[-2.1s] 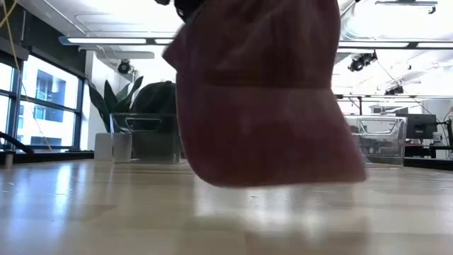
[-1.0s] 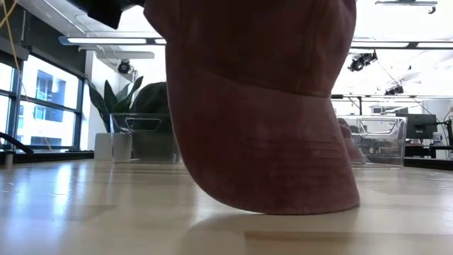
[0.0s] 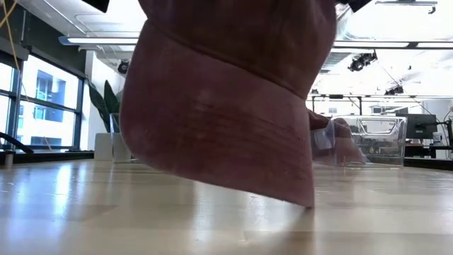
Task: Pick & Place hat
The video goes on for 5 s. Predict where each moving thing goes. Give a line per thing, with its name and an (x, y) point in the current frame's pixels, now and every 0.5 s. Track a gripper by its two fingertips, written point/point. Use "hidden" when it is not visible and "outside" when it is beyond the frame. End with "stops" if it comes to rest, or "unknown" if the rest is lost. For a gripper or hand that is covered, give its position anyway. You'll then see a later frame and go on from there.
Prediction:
maroon baseball cap: (232, 82) (234, 82) (236, 81) (239, 80) (253, 71) (321, 38) (343, 98) (341, 106) (339, 114) (337, 121) (338, 123)
robot's right gripper: outside outside outside outside outside outside (335, 57)/(334, 56) (343, 70)/(343, 70) (337, 77)/(336, 77) (334, 95)/(331, 92) (336, 64)/(336, 66)

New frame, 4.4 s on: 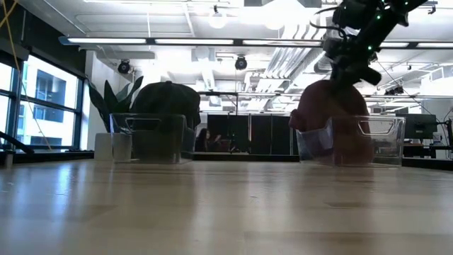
robot's left gripper: outside outside outside (210, 3)/outside (198, 35)/(198, 34) (160, 42)/(160, 42) (118, 47)/(118, 47) (108, 61)/(108, 61) (106, 64)/(106, 64) stops
robot's right gripper: (327, 94)/(325, 92) (339, 67)/(339, 67) (326, 100)/(327, 100) (328, 73)/(328, 73) (353, 15)/(353, 15) (358, 47)/(358, 47) (349, 55)/(349, 55) (350, 57)/(350, 57) (361, 59)/(361, 59) (355, 81)/(355, 81) (359, 74)/(358, 74)

